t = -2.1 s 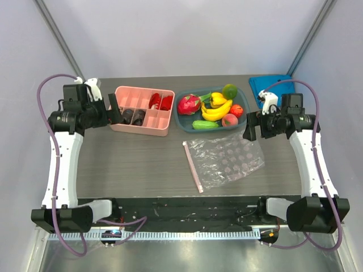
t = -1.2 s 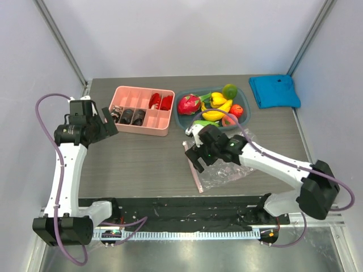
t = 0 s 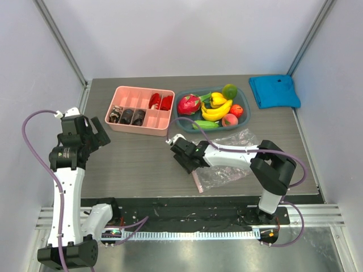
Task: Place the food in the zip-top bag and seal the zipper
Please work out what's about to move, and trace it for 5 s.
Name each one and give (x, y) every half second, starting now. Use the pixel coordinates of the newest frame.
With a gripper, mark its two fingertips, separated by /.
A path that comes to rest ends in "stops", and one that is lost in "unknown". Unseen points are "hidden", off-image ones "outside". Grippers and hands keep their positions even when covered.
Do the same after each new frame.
clear polka-dot zip-top bag: (223, 161) (222, 159) (206, 154) (174, 140) (161, 142) (154, 142) (137, 143) (125, 155) (137, 157) (140, 156) (140, 154)
robot's left gripper: (83, 148)/(104, 137) (86, 148)/(107, 138) (102, 138)/(122, 134) (116, 120)/(131, 117) (131, 125)/(138, 122) (140, 123)/(144, 120) (122, 117)/(122, 117) (132, 132)/(132, 132) (143, 133)/(143, 133) (155, 130)/(155, 130) (155, 129)/(155, 129)
robot's right gripper: (190, 167)/(197, 161) (195, 165)/(195, 165) (184, 147)/(184, 147) (155, 125)/(155, 125) (150, 129)/(150, 129) (144, 129)/(144, 129) (120, 125)/(120, 125) (152, 141)/(152, 141) (173, 142)/(174, 142) (185, 121)/(197, 115) (197, 102)/(212, 97)

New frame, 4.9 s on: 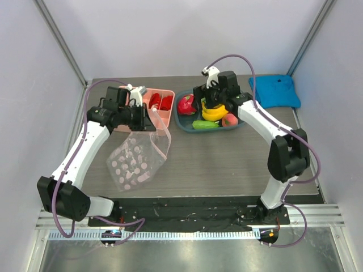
clear polka-dot zip-top bag: (140, 154) (140, 154) (140, 154) (140, 154) (139, 154) (139, 154) (140, 152) (141, 149) (149, 140) (156, 136) (148, 133)
red dragon fruit: (190, 104) (190, 104) (190, 104) (190, 104) (190, 105) (189, 107) (189, 103) (186, 92) (178, 88) (169, 109) (173, 117)
robot's left gripper: (155, 129)/(155, 129) (156, 129)/(156, 129) (156, 129)/(156, 129) (156, 129)/(156, 129) (156, 130)/(156, 130) (156, 129)/(157, 129) (157, 128)/(157, 128) (156, 126)/(156, 126) (158, 115)/(158, 114) (161, 111)/(162, 111) (163, 105)/(163, 105)
robot's right gripper: (193, 105)/(209, 98) (197, 93)/(212, 98) (191, 95)/(206, 97) (190, 96)/(205, 102) (190, 94)/(202, 104) (194, 98)/(197, 101) (195, 93)/(198, 96) (194, 79)/(197, 83) (187, 63)/(190, 66) (173, 90)/(175, 92) (172, 98)/(177, 97)

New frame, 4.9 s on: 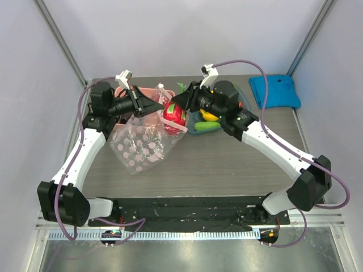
clear polka-dot zip-top bag: (148, 134) (150, 128) (161, 126) (167, 133) (167, 134) (162, 139) (163, 136) (166, 133) stops
red dragon fruit: (175, 116) (166, 126) (165, 134) (165, 143) (165, 146) (163, 151) (166, 153) stops
robot's left gripper: (163, 106)/(163, 106) (163, 101)/(163, 101) (162, 107)/(162, 107) (162, 127)/(162, 127) (159, 123)/(159, 123) (135, 130)/(135, 130) (141, 127)/(141, 127) (146, 118)/(146, 118) stops
robot's right gripper: (174, 98)/(179, 97) (165, 105)/(169, 105) (160, 119)/(172, 110) (178, 120)/(192, 107) (182, 125)/(185, 123) (178, 122)/(178, 122) (179, 119)/(184, 116) (206, 97)/(222, 94) (203, 110)/(213, 101) (195, 116)/(202, 109) (198, 114)/(199, 113)

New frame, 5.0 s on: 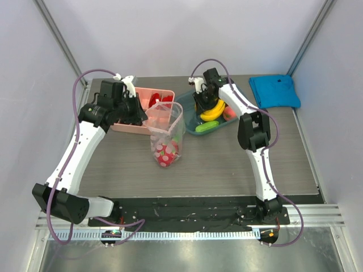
clear polka-dot zip-top bag: (166, 133) (166, 133) (168, 133) (171, 133) (169, 136) (168, 136) (167, 136) (166, 134) (165, 133) (170, 138) (171, 139)
red dragon fruit: (167, 153) (167, 153) (167, 154) (167, 154) (166, 155) (166, 155) (164, 156) (163, 157) (163, 159) (172, 165) (173, 166)
yellow banana bunch: (212, 110) (212, 95) (198, 65) (163, 83) (166, 120) (171, 125) (172, 139) (169, 139) (167, 140) (175, 145) (177, 145)
robot's left gripper: (146, 117)/(147, 117) (147, 117)/(147, 117) (151, 119)/(151, 119) (153, 117)/(154, 117) (154, 118)/(154, 118) (154, 119)/(154, 119) (155, 120)/(155, 120) (156, 121)/(157, 121) (152, 117)/(152, 117) (155, 124)/(155, 124) (155, 122)/(155, 122)
robot's right gripper: (198, 114)/(200, 113) (198, 91)/(200, 91) (193, 52)/(194, 54) (159, 65)/(158, 67) (157, 107)/(158, 110) (158, 110)/(166, 109) (173, 111)/(183, 103) (180, 131)/(183, 129) (180, 120)/(180, 120) (183, 116)/(188, 115) (209, 94)/(223, 87)

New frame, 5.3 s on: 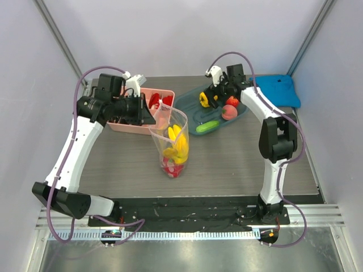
yellow bell pepper: (208, 99) (209, 100) (208, 98) (206, 66) (175, 96) (168, 132) (168, 145) stops
green cucumber: (208, 126) (208, 126) (208, 126) (208, 126) (208, 126) (208, 126) (208, 126) (208, 126) (207, 126) (206, 125) (208, 99)
robot's right gripper: (209, 104)/(220, 92) (204, 109)/(209, 94) (205, 105)/(208, 95) (201, 74)/(212, 63) (170, 105)/(173, 94) (165, 116)/(172, 102) (205, 94)/(216, 84) (212, 124)/(216, 113) (212, 128)/(211, 117) (211, 128)/(209, 121) (213, 106)/(214, 100)

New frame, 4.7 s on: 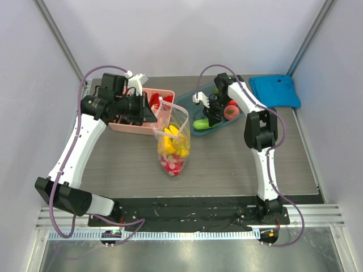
green cucumber: (205, 124) (210, 80) (166, 80) (168, 123) (173, 130) (173, 130) (174, 130) (174, 130) (174, 130) (173, 131) (174, 133)
green-orange mango: (222, 92) (222, 92) (222, 92) (222, 92) (222, 92) (222, 92) (222, 92) hidden hidden (170, 103) (166, 126)
robot's right gripper: (210, 125)/(210, 119) (214, 85)/(217, 79) (171, 87)/(174, 82) (168, 117)/(175, 108) (205, 81)/(218, 75) (213, 101)/(227, 96) (216, 95)/(230, 91) (215, 96)/(228, 93) (207, 67)/(220, 64) (168, 108)/(174, 95) (175, 103)/(185, 89)

